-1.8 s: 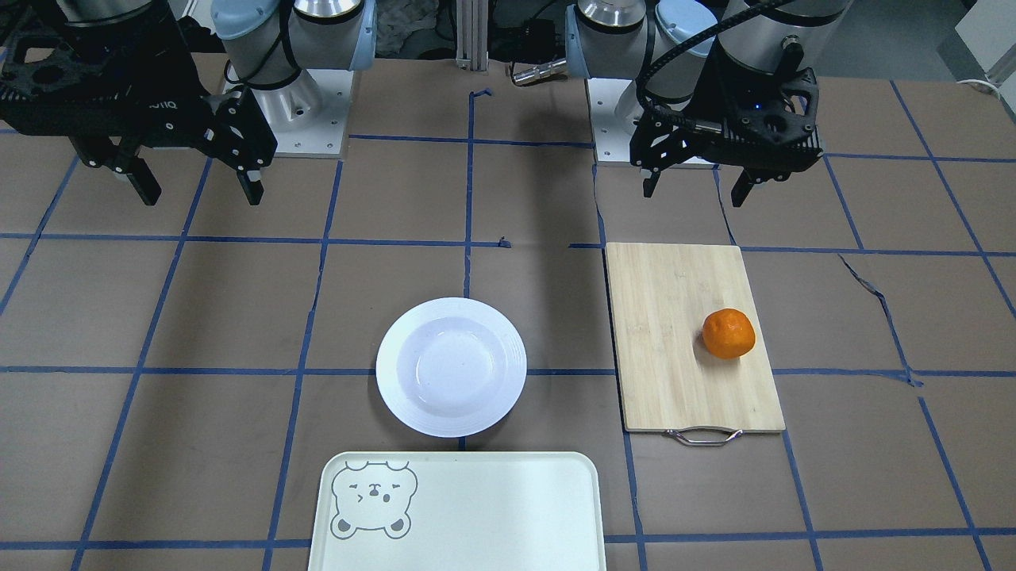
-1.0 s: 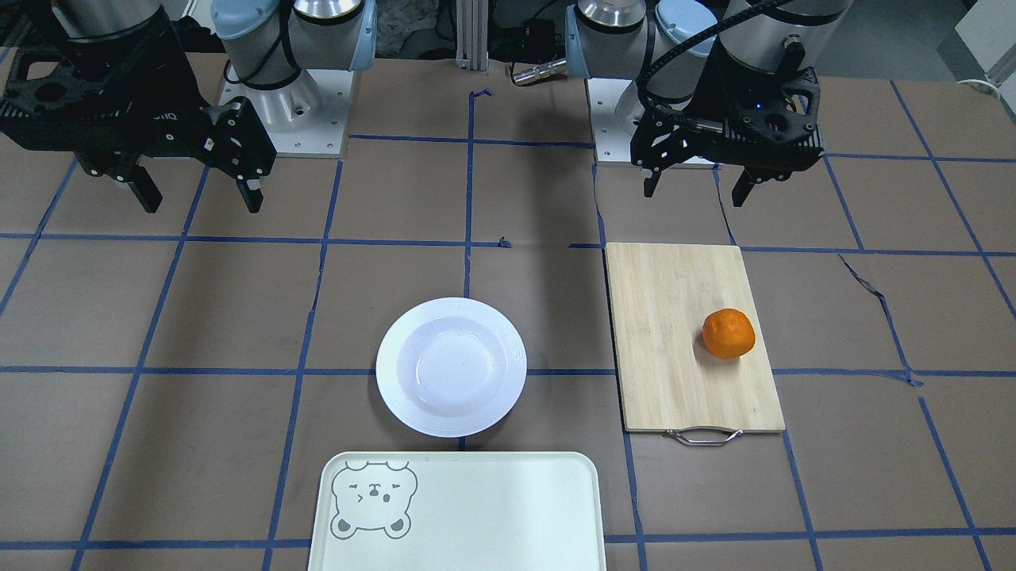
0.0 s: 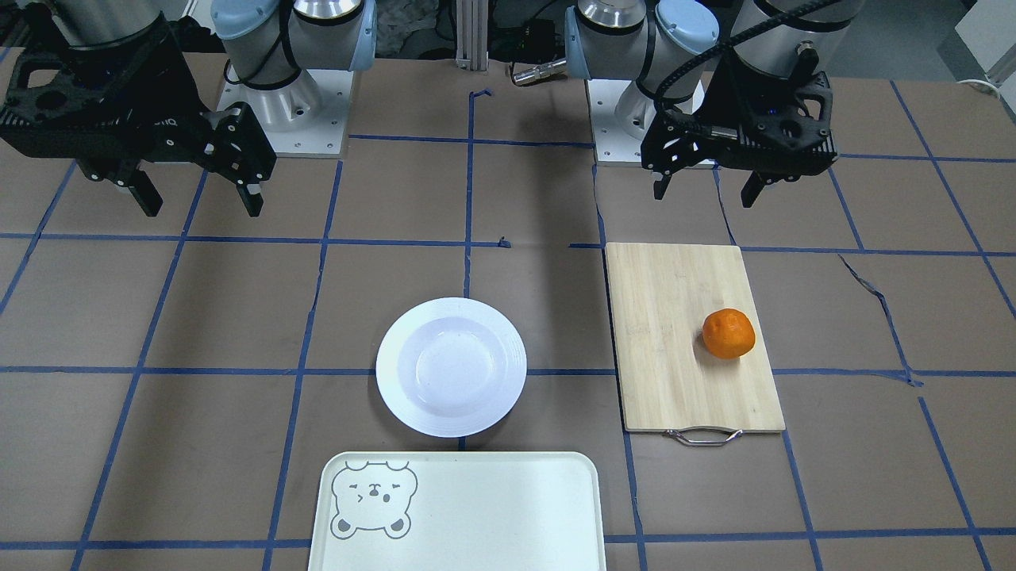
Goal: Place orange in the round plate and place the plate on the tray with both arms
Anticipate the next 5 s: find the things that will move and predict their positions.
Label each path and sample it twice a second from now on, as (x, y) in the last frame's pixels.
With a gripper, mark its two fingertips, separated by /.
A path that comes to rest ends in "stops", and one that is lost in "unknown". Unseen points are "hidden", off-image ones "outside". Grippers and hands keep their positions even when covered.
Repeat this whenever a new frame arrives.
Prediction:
orange: (729, 333) (729, 333) (729, 333) (727, 334) (723, 336) (719, 337) (640, 342) (524, 349) (496, 354) (469, 359) (443, 364)
robot's left gripper: (750, 208)/(672, 202) (766, 262)/(697, 261) (779, 317)/(719, 317) (767, 331)/(712, 330) (754, 339)/(711, 337) (749, 342)/(707, 340) (678, 344)/(636, 346) (549, 351)/(507, 355) (477, 357)/(435, 360) (482, 357)/(426, 359) (529, 318)/(466, 319)
robot's right gripper: (254, 211)/(161, 212) (255, 215)/(163, 215) (266, 226)/(179, 226) (268, 222)/(182, 222) (273, 235)/(188, 235) (270, 235)/(185, 234) (265, 232)/(179, 231) (264, 228)/(178, 227) (262, 228)/(176, 227) (263, 230)/(177, 230) (274, 229)/(190, 231)

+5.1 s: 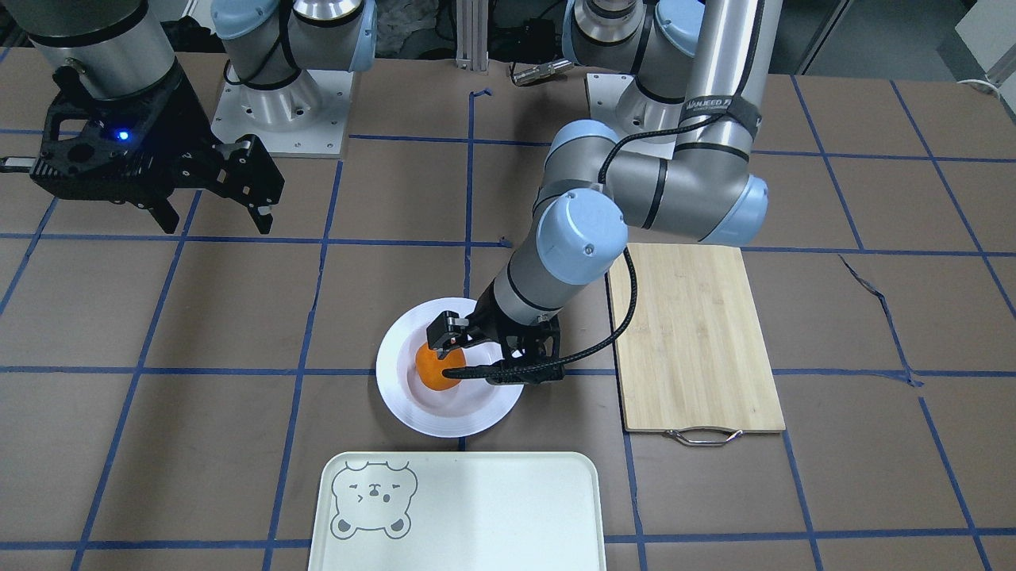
orange: (440, 365) (443, 363) (444, 362) (444, 362) (444, 362) (444, 362) (445, 362) (464, 358) (486, 354) (490, 362) (488, 411)
white round plate: (451, 366) (451, 366) (451, 366) (451, 366) (451, 366) (451, 366) (451, 366) (458, 368) (464, 371) (461, 375) (456, 416)
robot's left gripper: (537, 309)/(474, 310) (633, 208)/(564, 211) (691, 193)/(618, 192) (714, 201)/(639, 202) stops
robot's right gripper: (279, 231)/(196, 233) (318, 272)/(254, 283) (370, 324)/(322, 342) (403, 324)/(364, 349) (411, 331)/(375, 359) (420, 330)/(387, 353) (427, 331)/(398, 346) (424, 337)/(413, 343) (421, 340)/(418, 341) (421, 343)/(419, 343) (409, 376)/(407, 377)

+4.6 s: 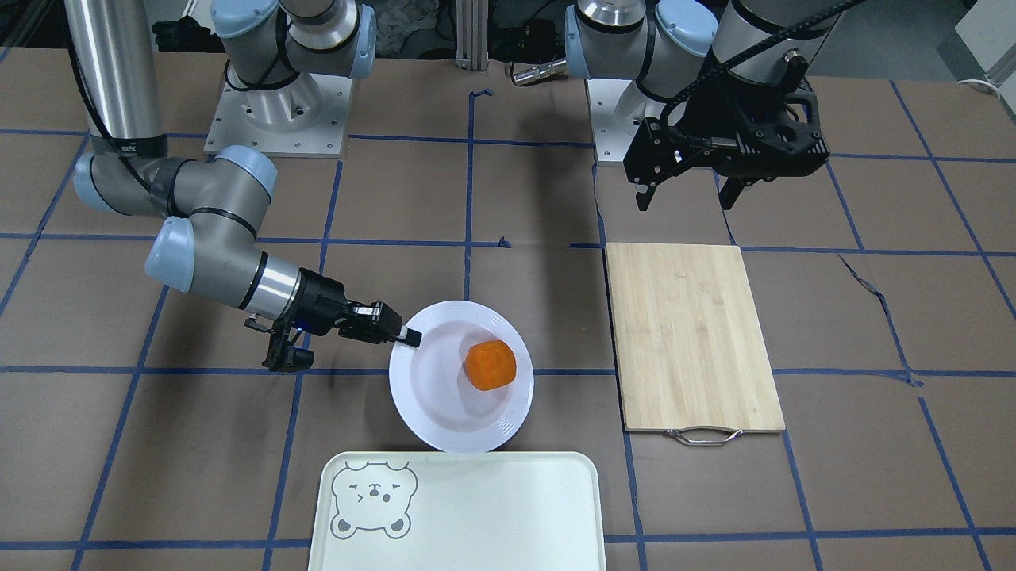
orange: (491, 365) (487, 427) (484, 489) (483, 529) (483, 534) (478, 525) (457, 527) (435, 528) (428, 524) stops
white round plate: (460, 376) (455, 430) (449, 484) (447, 519) (449, 529) stops
robot's right gripper: (420, 348)/(418, 349) (407, 391)/(405, 391) (398, 453)/(396, 453) (396, 498)/(395, 498) (399, 504)/(397, 503) (395, 508)/(380, 502) (326, 529)/(293, 513) (249, 439)/(191, 424) (214, 327)/(141, 313) (216, 293)/(139, 278) (212, 281)/(133, 266)

